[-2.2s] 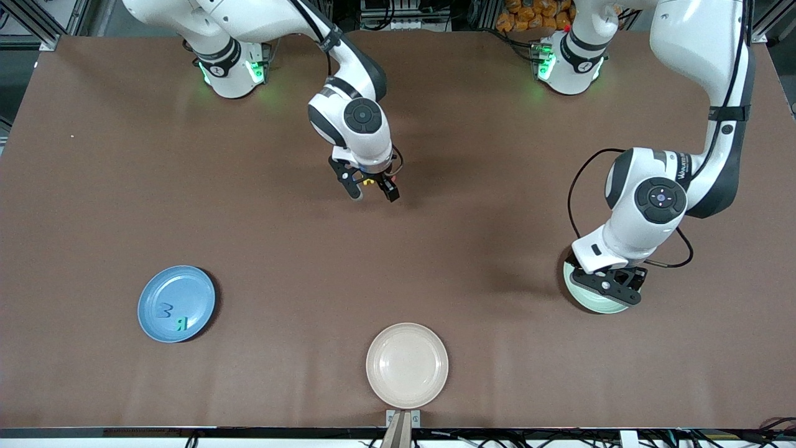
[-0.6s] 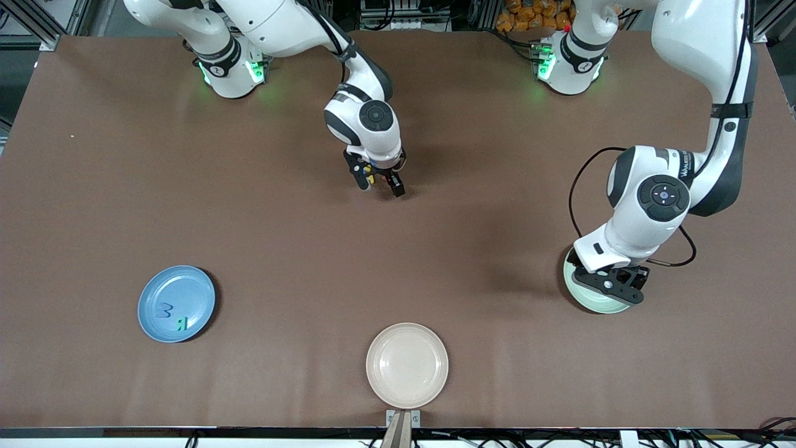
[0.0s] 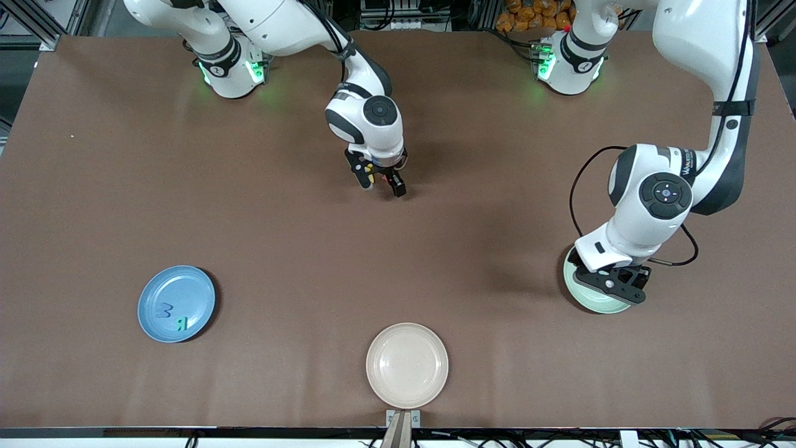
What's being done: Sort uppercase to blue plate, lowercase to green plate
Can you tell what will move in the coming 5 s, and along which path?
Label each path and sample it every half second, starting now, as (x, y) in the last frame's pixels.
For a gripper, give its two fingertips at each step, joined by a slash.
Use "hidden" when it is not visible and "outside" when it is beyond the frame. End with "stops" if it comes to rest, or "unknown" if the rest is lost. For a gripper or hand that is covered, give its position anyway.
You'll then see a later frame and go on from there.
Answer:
red letter Q: (384, 178) (384, 178) (384, 178) (384, 178) (384, 178) hidden hidden hidden (198, 289) stops
robot's left gripper: (578, 271)/(618, 287) (580, 271)/(620, 286) (580, 270)/(619, 286) (579, 269)/(619, 285) (578, 269)/(618, 284) (558, 267)/(598, 280) (469, 239)/(507, 245) (396, 198)/(430, 191) (366, 174)/(394, 160) (350, 166)/(376, 151) (355, 170)/(380, 155)
robot's right gripper: (382, 169)/(396, 193) (381, 171)/(394, 195) (382, 171)/(394, 195) (385, 175)/(394, 192) (388, 179)/(393, 188) (356, 217)/(363, 225) (254, 257)/(265, 263) (175, 279)/(189, 280) (169, 284)/(191, 284) (159, 282)/(195, 283) (160, 280)/(196, 281)

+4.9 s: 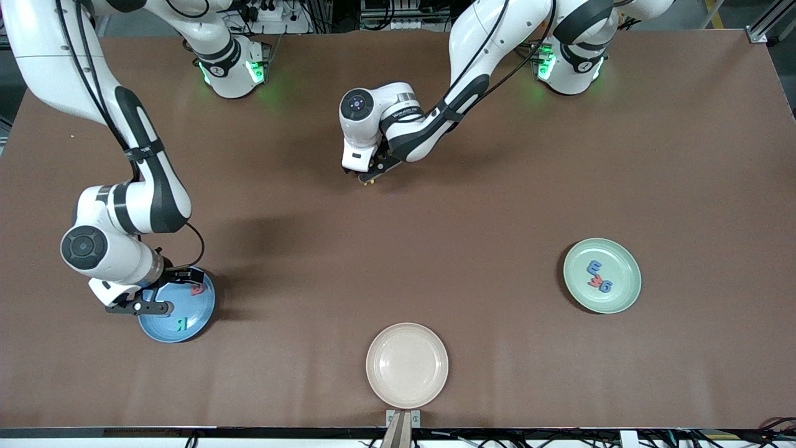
robot's left gripper: (354, 169)/(379, 155) (356, 170)/(380, 156) (359, 169)/(374, 161) (362, 167)/(371, 163) (361, 168)/(370, 163) (354, 180)/(364, 175) (399, 227)/(411, 223) (508, 288)/(522, 286) (594, 301)/(608, 301) (597, 294)/(610, 294) (599, 300)/(636, 300)
robot's right gripper: (160, 280)/(196, 281) (160, 280)/(196, 281) (160, 280)/(196, 281) (162, 278)/(198, 279) (166, 275)/(202, 276) (181, 271)/(217, 270) (243, 255)/(278, 249) (324, 212)/(357, 204) (347, 173)/(378, 166) (351, 177)/(381, 170) (349, 181)/(378, 174)

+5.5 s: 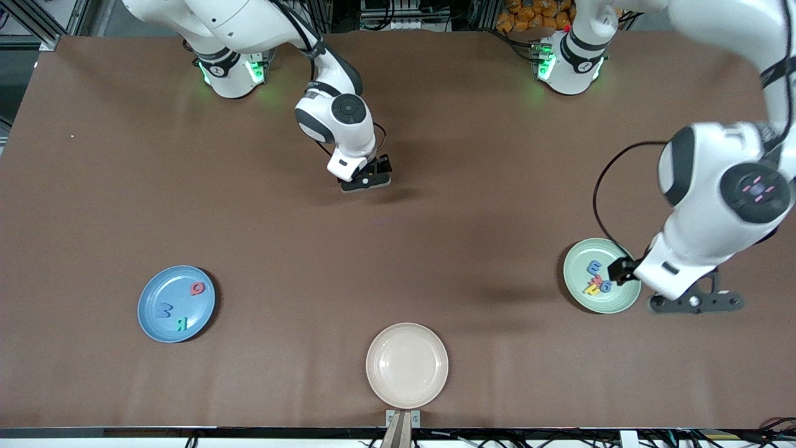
robot's left gripper: (619, 284)/(667, 281) (642, 240)/(695, 239) (640, 211)/(692, 212) (634, 204)/(685, 204) (636, 193)/(689, 192) (635, 192)/(687, 190) (640, 196)/(693, 193) (634, 199)/(687, 196) (636, 199)/(689, 197) (640, 200)/(693, 197) (640, 187)/(693, 184)
robot's right gripper: (350, 184)/(379, 178) (351, 183)/(380, 178) (354, 184)/(378, 179) (363, 183)/(373, 182) (348, 207)/(359, 205) (252, 265)/(264, 261) (171, 294)/(183, 286) (142, 303)/(174, 283) (131, 277)/(171, 262) (107, 230)/(152, 220) (42, 179)/(97, 172)

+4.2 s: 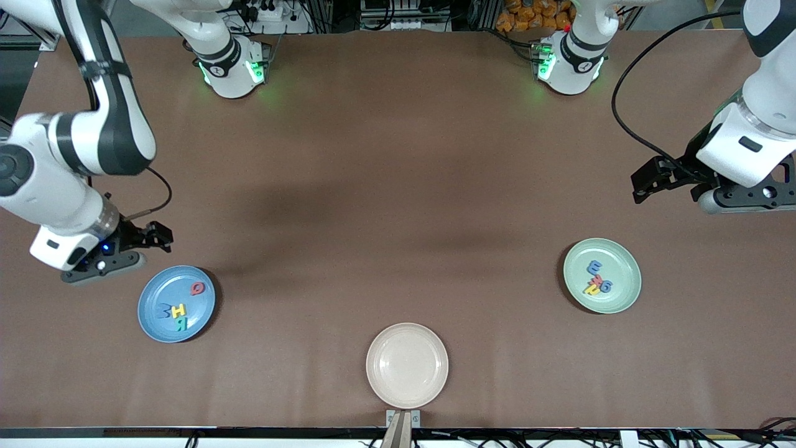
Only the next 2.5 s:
robot's left gripper: (637, 200)/(690, 197) (642, 199)/(695, 196) (644, 178)/(699, 175) (645, 157)/(700, 154) (644, 154)/(699, 151) (663, 158)/(718, 153)
robot's right gripper: (124, 262)/(167, 250) (89, 214)/(136, 205) (41, 173)/(96, 166) (43, 167)/(97, 164) stops

